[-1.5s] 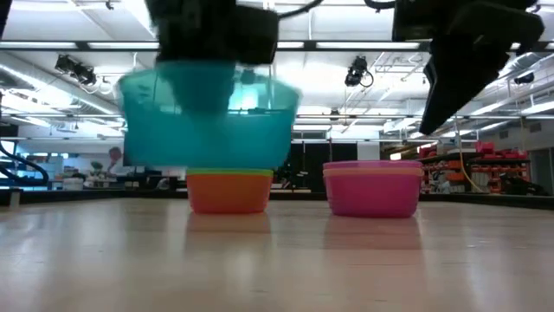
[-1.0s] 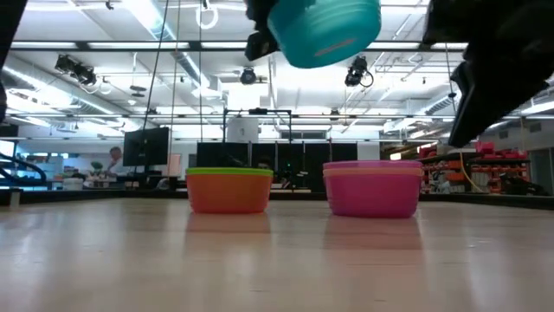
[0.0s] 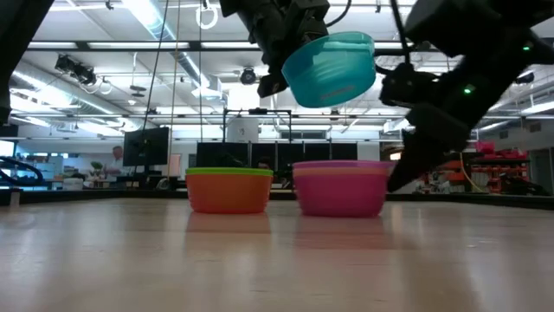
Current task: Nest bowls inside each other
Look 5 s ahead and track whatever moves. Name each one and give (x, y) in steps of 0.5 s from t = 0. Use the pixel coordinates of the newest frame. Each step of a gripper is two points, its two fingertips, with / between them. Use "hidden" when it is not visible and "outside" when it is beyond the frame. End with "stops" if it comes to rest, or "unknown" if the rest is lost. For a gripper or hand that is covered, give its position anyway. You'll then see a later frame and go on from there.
teal bowl: (329, 69) (327, 100) (325, 131) (325, 158) (334, 173) (338, 179) stops
pink bowl: (341, 188) (336, 188) (332, 187) (329, 187) (335, 188) stops
pink bowl with peach rim: (341, 192) (336, 192) (332, 191) (329, 191) (335, 192) stops
robot's left gripper: (318, 99)/(318, 99) (309, 105)/(309, 105) (307, 149)/(307, 149) (309, 171)/(310, 170) (311, 174)/(315, 171) (300, 138)/(306, 133) (239, 137)/(242, 137) (217, 152)/(219, 151) (213, 164)/(215, 163) (227, 167)/(229, 166) (228, 177)/(230, 177)
robot's right gripper: (390, 188)/(390, 188) (394, 184)/(394, 184) (399, 109)/(399, 109) (405, 112)/(405, 112) (406, 114)/(406, 114) (409, 115)/(409, 115) (412, 116)/(413, 118) (420, 115)/(420, 116) stops

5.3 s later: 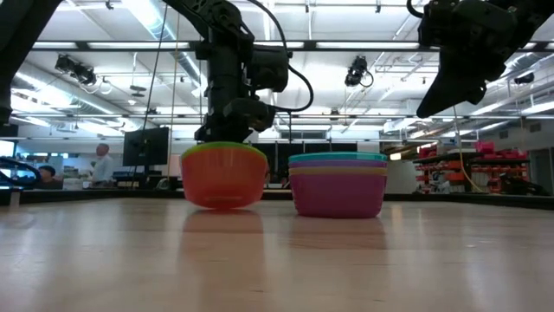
orange bowl: (224, 179) (235, 192) (235, 192) (231, 191) (228, 190) (229, 186) (243, 153) (267, 107) (309, 66) (319, 109) (328, 145)
lime green bowl: (224, 172) (235, 187) (235, 187) (231, 185) (228, 185) (229, 180) (242, 148) (267, 101) (307, 60) (317, 102) (326, 138)
robot's left gripper: (227, 178)/(230, 177) (222, 171)/(225, 169) (225, 170)/(229, 168) (212, 192)/(216, 191) (209, 205)/(211, 204) (217, 195)/(217, 195) (224, 175)/(224, 175) (253, 130)/(253, 129) (295, 99)/(295, 98) (310, 140)/(310, 139) (305, 166)/(305, 165)
robot's right gripper: (419, 115)/(420, 116) (419, 115)/(420, 116) (419, 115)/(419, 116) (419, 115)/(420, 116) (419, 115)/(420, 116) (419, 114)/(420, 116) (419, 114)/(420, 116) (422, 113)/(422, 115) (429, 110)/(429, 112) stops

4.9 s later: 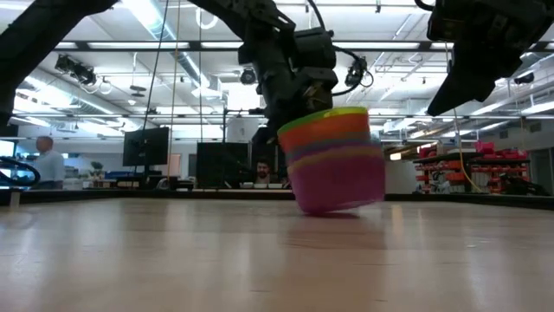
teal bowl: (333, 168) (335, 172) (337, 175) (338, 178) (338, 178) (335, 178) (315, 178) (303, 179) stops
pink bowl: (336, 178) (337, 182) (338, 186) (338, 189) (338, 189) (335, 189) (315, 188) (303, 188) stops
pink bowl with peach rim: (338, 182) (338, 186) (338, 190) (338, 193) (338, 193) (335, 193) (315, 193) (303, 192) stops
orange bowl: (327, 143) (331, 151) (335, 159) (338, 166) (338, 166) (335, 166) (315, 168) (303, 169) stops
lime green bowl: (325, 136) (330, 144) (335, 152) (338, 158) (338, 158) (335, 158) (315, 160) (303, 161) stops
robot's left gripper: (307, 164)/(308, 164) (300, 164)/(301, 164) (304, 160)/(310, 153) (298, 135)/(305, 123) (287, 88)/(291, 79) (274, 46)/(277, 36) (271, 42)/(274, 32) (271, 43)/(274, 35) (252, 22)/(254, 17) outside (186, 15)/(184, 6)
robot's right gripper: (431, 112)/(430, 114) (431, 112)/(430, 114) (430, 112)/(430, 114) (440, 103)/(439, 105) (471, 81)/(469, 84) (412, 168)/(412, 168) (368, 187)/(368, 187) (353, 183)/(353, 183) (384, 72)/(383, 74) outside outside

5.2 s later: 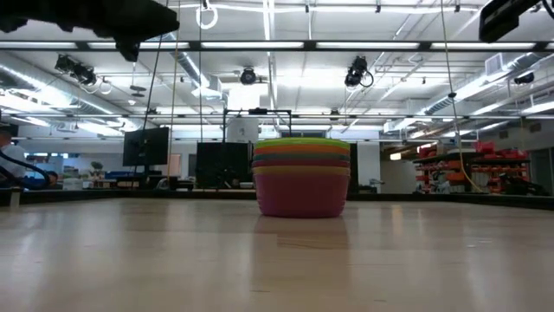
robot's left gripper: (181, 21)/(178, 13) (169, 34)/(167, 28) (160, 23)/(158, 17) (147, 4)/outside (132, 0)/outside (135, 20)/(132, 13) (139, 39)/(136, 33) (140, 71)/(137, 66) stops
robot's right gripper: outside outside outside outside outside outside outside (515, 39)/(513, 41) (475, 54)/(474, 55) (448, 58)/(448, 59) (439, 66)/(439, 66)

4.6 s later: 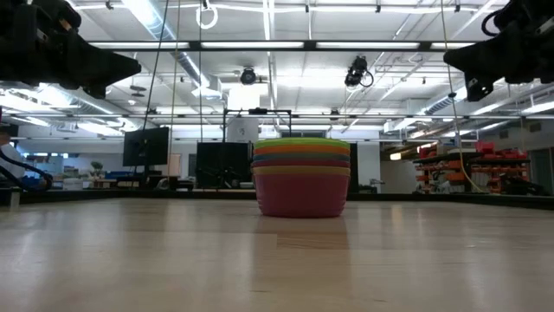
robot's right gripper: (445, 58)/(445, 59) (435, 80)/(435, 80) (428, 85)/(427, 85) stops

